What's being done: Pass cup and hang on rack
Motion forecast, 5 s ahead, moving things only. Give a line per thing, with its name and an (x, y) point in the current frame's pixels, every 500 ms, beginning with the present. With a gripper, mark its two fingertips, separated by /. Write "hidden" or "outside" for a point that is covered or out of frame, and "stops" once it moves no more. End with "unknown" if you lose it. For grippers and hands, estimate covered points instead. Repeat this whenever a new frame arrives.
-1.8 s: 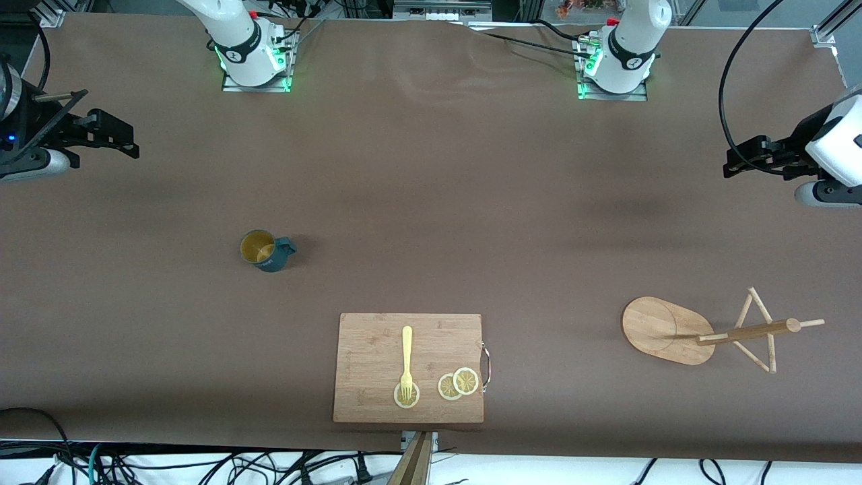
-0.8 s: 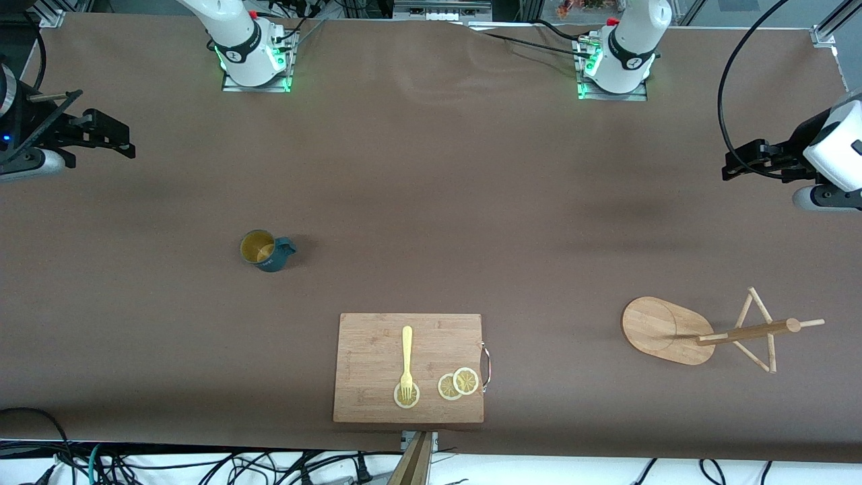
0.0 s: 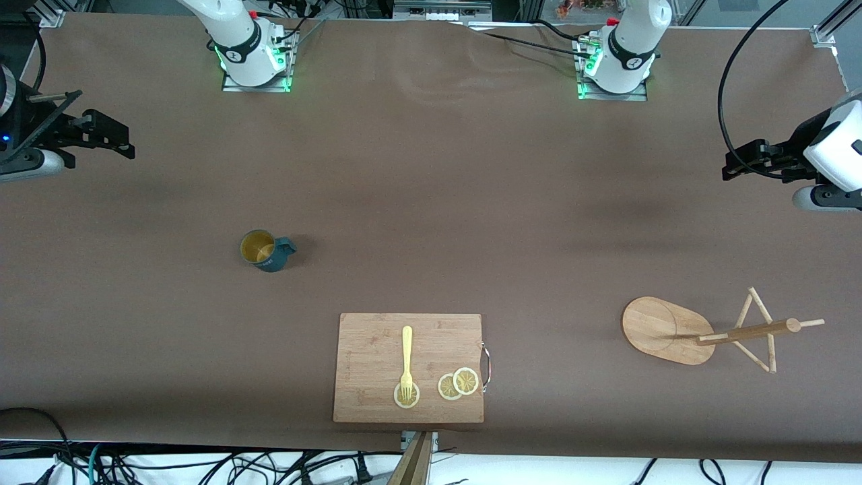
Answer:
teal cup with yellow interior: (267, 251) (267, 251) (267, 251) (267, 251) (267, 251) (267, 251) (292, 254) (381, 244) (449, 226) (489, 206) (489, 206)
robot's left gripper: (726, 174)/(780, 176) (726, 174)/(780, 176) (726, 175)/(779, 177) (725, 175)/(778, 178) (723, 179)/(776, 181) (724, 179)/(777, 181) (723, 178)/(776, 180) (721, 176)/(773, 179) (720, 176)/(773, 178) (716, 172)/(767, 180) (700, 158)/(738, 187)
robot's right gripper: (77, 163)/(131, 154) (101, 166)/(152, 160) (168, 209)/(210, 205) (192, 242)/(231, 237) (213, 250)/(250, 245) (235, 252)/(253, 251) (265, 256)/(267, 256) (362, 240)/(364, 241) (455, 209)/(456, 209) (473, 199)/(474, 199) (465, 202)/(482, 204)

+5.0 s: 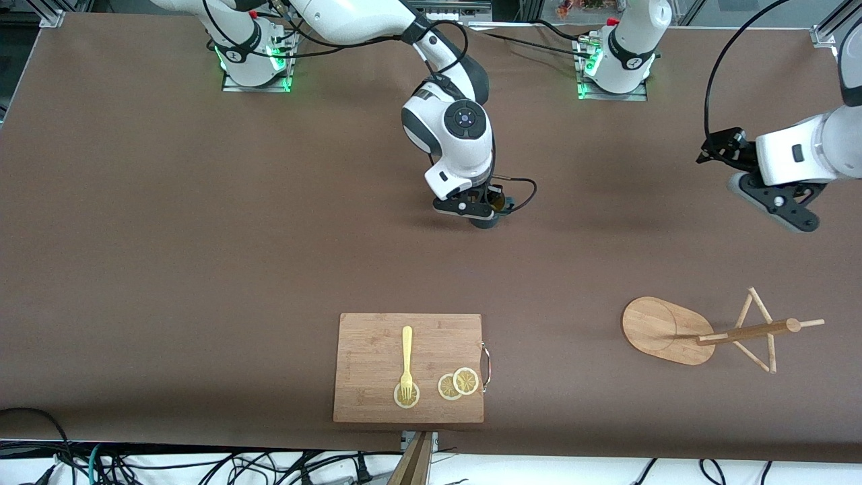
teal cup with yellow interior: (489, 206) (489, 206) (489, 206) (489, 206) (489, 206) (489, 206) (489, 206) (490, 208) (495, 214) (499, 221) (520, 224)
robot's left gripper: (701, 158)/(740, 187) (651, 156)/(665, 198) (596, 173)/(597, 215) (567, 174)/(567, 212) (550, 179)/(553, 215) (531, 188)/(536, 221) (511, 189)/(517, 221) (498, 185)/(504, 217) (496, 196)/(499, 211) (501, 207)/(503, 215) (523, 213)/(526, 220)
robot's right gripper: (466, 202)/(481, 204) (419, 202)/(461, 212) (244, 207)/(291, 220) (88, 154)/(137, 161) (85, 154)/(137, 161) (97, 152)/(151, 157) (104, 152)/(157, 156) (99, 153)/(151, 156) stops

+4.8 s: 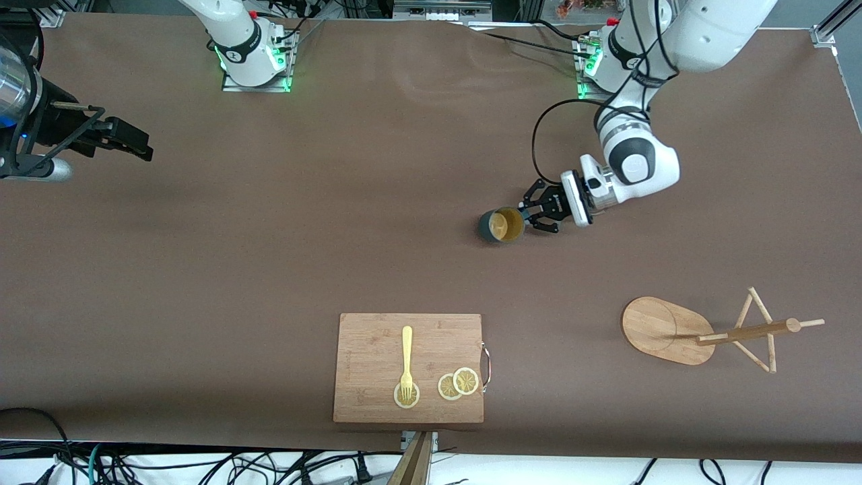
teal cup with yellow interior: (502, 225) (557, 223) (611, 220) (666, 218) (713, 215) (721, 235) (730, 255) (737, 274) (741, 283) (745, 291) (745, 296)
robot's left gripper: (511, 214)/(513, 221) (557, 196)/(559, 203) (644, 183)/(643, 188) (670, 188)/(667, 189) (721, 184)/(715, 184) (728, 205)/(720, 204) (746, 227)/(737, 226) (752, 247)/(742, 246) (760, 256)/(750, 255) (764, 265)/(752, 264) (779, 267)/(738, 262)

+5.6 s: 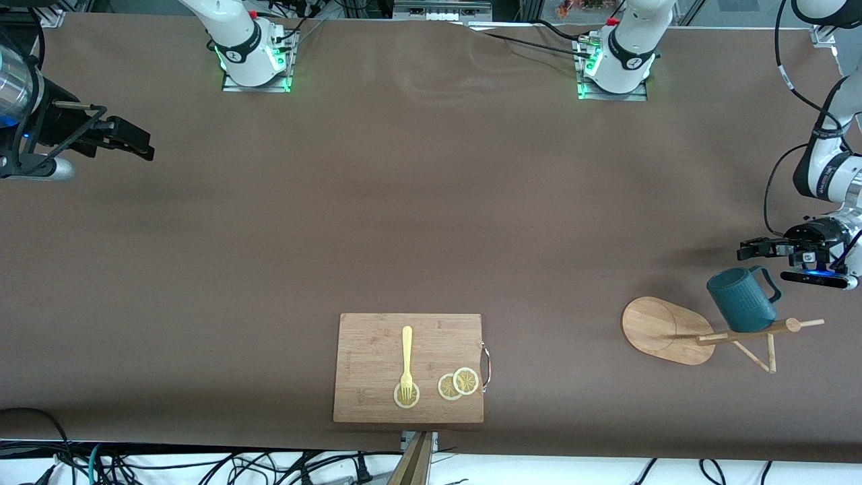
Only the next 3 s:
robot's left gripper: (789, 259)/(740, 254) (774, 230)/(734, 224) (773, 189)/(750, 190) (769, 176)/(782, 188) (749, 191)/(787, 208) (756, 181)/(809, 192) (749, 153)/(803, 152)

